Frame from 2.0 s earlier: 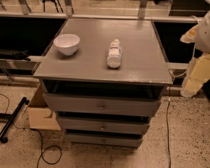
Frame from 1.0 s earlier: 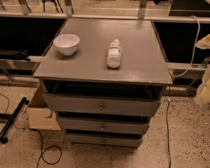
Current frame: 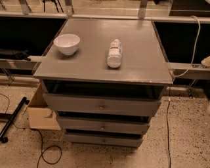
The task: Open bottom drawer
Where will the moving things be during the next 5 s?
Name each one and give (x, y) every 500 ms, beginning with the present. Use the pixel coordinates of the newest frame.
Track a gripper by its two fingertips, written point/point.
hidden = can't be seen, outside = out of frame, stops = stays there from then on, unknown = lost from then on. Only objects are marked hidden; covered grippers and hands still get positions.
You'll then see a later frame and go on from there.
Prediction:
robot gripper: (201, 62)/(207, 117) (204, 60)/(209, 116) (205, 70)/(209, 127) (198, 84)/(207, 144) (175, 99)/(198, 157) (156, 109)/(189, 167) (144, 113)/(181, 167) (152, 121)/(187, 167) (164, 139)/(194, 167) (160, 137)/(185, 167) (155, 134)/(172, 167)

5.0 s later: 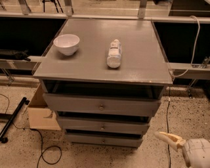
robot gripper: (155, 134)/(172, 167) (156, 134)/(170, 167) (157, 135)/(169, 167) (157, 136)/(164, 167) (153, 140)/(156, 167) (150, 142)/(149, 167) (146, 140)/(144, 167) (143, 137)/(137, 167) (143, 140)/(136, 167) (142, 143)/(136, 167) (141, 143)/(134, 167)

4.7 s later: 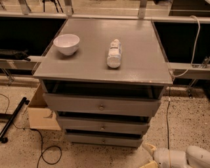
robot gripper: (142, 144)/(135, 167) (140, 142)/(133, 166) (138, 139)/(131, 164) (136, 139)/(127, 160) (136, 143)/(126, 163) (136, 146)/(124, 165) (133, 143)/(121, 161) (129, 141)/(117, 158) (127, 139)/(114, 156) (124, 138)/(111, 154) (123, 137)/(110, 153)

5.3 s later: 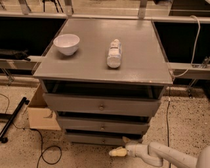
robot gripper: (123, 137)/(109, 153) (124, 141)/(109, 156) (124, 143)/(109, 157) (124, 141)/(107, 156) (123, 139)/(106, 156) (124, 139)/(105, 156) (124, 137)/(105, 154) (123, 135)/(104, 152) (122, 133)/(103, 150) (121, 132)/(102, 149) (117, 132)/(101, 148)

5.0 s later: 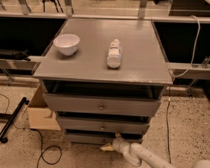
robot gripper: (117, 132)/(101, 148) (116, 132)/(101, 148) (117, 131)/(102, 146) (119, 130)/(103, 146) (119, 131)/(103, 149) (119, 132)/(103, 151) (118, 132)/(103, 151) (119, 130)/(105, 148) (118, 130)/(105, 145) (116, 131)/(106, 142) (114, 132)/(107, 140)

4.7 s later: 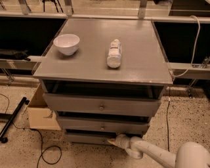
grey drawer with round knob: (103, 138) (103, 138) (103, 139) (103, 139) (103, 140) (103, 141) (103, 141) (103, 142) (102, 143) stops
robot gripper: (115, 132)/(107, 140) (113, 132)/(107, 140) (112, 133)/(107, 141) (112, 134)/(107, 142) (112, 135)/(107, 143) (112, 136)/(107, 144) (112, 137)/(107, 145) (112, 139)/(107, 147) (111, 141)/(107, 149) (111, 142)/(107, 150) (111, 143)/(107, 151)

